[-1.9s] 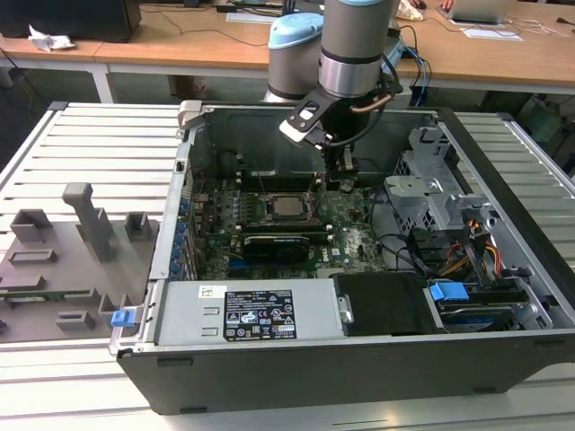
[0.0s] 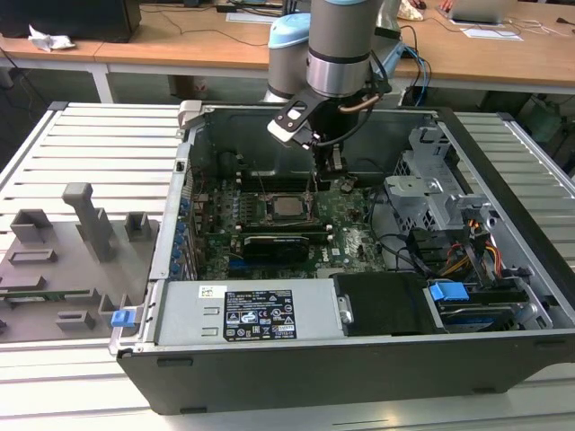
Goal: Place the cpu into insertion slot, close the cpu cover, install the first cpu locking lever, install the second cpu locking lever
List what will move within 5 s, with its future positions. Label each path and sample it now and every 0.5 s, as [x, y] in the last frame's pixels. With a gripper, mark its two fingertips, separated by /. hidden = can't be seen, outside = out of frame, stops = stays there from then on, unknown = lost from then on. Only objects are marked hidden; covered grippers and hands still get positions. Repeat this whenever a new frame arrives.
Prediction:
metal cpu cover: [307, 194] [300, 199] [293, 204] stops
gripper: [323, 190]/[323, 189] [322, 190]/[322, 190] [320, 190]/[320, 190] [317, 191]/[317, 191] [311, 192]/[311, 192] [304, 194]/[304, 194] [302, 195]/[302, 194] [300, 196]/[300, 196] [293, 198]/[293, 198] [285, 201]/[285, 201] [280, 205]/[280, 204]

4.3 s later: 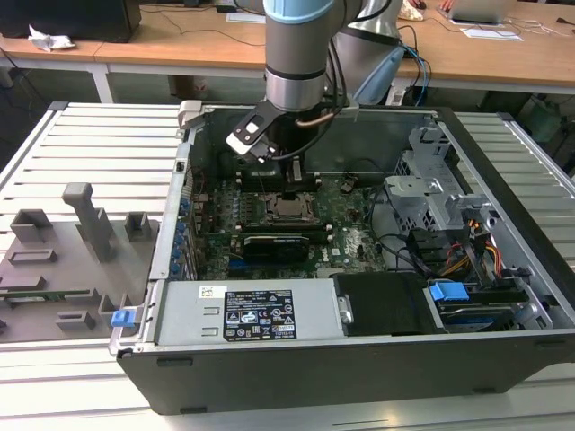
gripper: [289, 200]/[289, 200] [282, 203]/[282, 202] [279, 207]/[279, 207] [279, 209]/[279, 209] [280, 207]/[280, 206] [286, 207]/[286, 206] [288, 207]/[288, 206] [288, 205]/[288, 205] stops

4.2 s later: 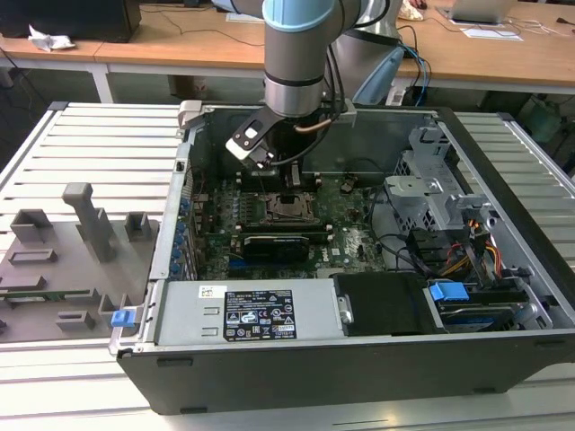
gripper: [288, 203]/[288, 203] [288, 202]/[288, 202] [288, 201]/[288, 201] [288, 200]/[288, 200] [289, 198]/[288, 198] [289, 195]/[289, 195] [289, 190]/[289, 190] [290, 181]/[290, 181] [291, 173]/[291, 173] stops

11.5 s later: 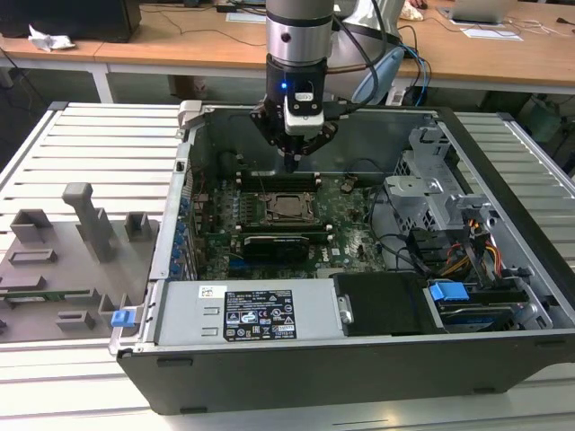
gripper: [291, 171]/[291, 171] [291, 171]/[291, 171] [291, 170]/[290, 170] [291, 170]/[290, 170] [290, 170]/[290, 170] [290, 170]/[290, 170] [290, 170]/[290, 170] [290, 170]/[289, 170] [289, 170]/[289, 170] [282, 171]/[281, 171] [276, 172]/[276, 172]

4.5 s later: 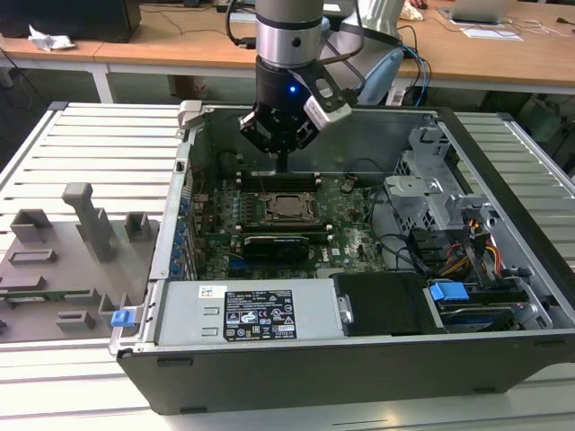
gripper: [282, 171]/[281, 171] [276, 172]/[276, 172] [274, 174]/[273, 174] [271, 174]/[271, 174] [270, 174]/[269, 174] [269, 174]/[268, 175] [267, 175]/[266, 175] [265, 175]/[265, 175] [260, 175]/[260, 175] [257, 175]/[257, 175] [255, 175]/[254, 175]

